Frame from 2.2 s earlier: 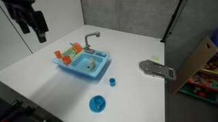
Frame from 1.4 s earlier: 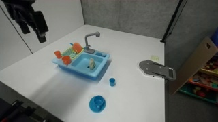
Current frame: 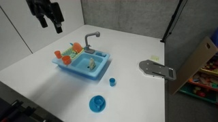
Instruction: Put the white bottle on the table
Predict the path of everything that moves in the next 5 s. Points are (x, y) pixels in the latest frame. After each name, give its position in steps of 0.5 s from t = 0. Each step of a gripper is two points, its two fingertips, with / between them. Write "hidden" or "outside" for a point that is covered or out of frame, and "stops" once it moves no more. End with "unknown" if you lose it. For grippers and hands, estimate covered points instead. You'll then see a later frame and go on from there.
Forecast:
gripper: (59, 33)/(46, 28) (72, 36)/(60, 33) (76, 43)/(66, 39) (81, 48)/(72, 44) (82, 48)/(74, 44) (84, 50)/(75, 46) (87, 52)/(77, 49) (91, 55)/(81, 51) (94, 58)/(85, 55) (95, 61)/(86, 58) (95, 63)/(88, 61)

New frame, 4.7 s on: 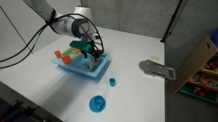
white bottle: (92, 64) (92, 62) (92, 61) (92, 58) (97, 60) (107, 64) (114, 67) (115, 68) (115, 68) (118, 70) (122, 74)
gripper: (96, 62)/(87, 59) (95, 63)/(90, 61) (95, 59)/(92, 58) (93, 55)/(90, 54) (99, 57)/(96, 55) (110, 64)/(107, 61) (118, 67)/(115, 64) (118, 67)/(115, 64) (117, 66)/(115, 64) (119, 69)/(118, 66) (124, 71)/(122, 68)

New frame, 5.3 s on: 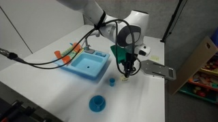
white bottle: (125, 77) (126, 85) (126, 92) stops
gripper: (127, 76)/(125, 72) (129, 84)/(127, 81) (128, 92)/(126, 88) (130, 93)/(126, 85) (135, 88)/(128, 76) (131, 78)/(123, 68) (120, 69)/(111, 61) (110, 61)/(99, 54) (98, 52)/(86, 47) (87, 51)/(75, 45) (87, 51)/(75, 46)

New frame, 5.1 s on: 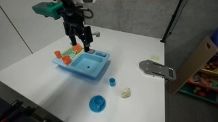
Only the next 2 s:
gripper: (87, 52)/(75, 46) (79, 46)/(67, 42) (64, 37)/(50, 33) (43, 27)/(27, 23) (19, 15)/(1, 10)

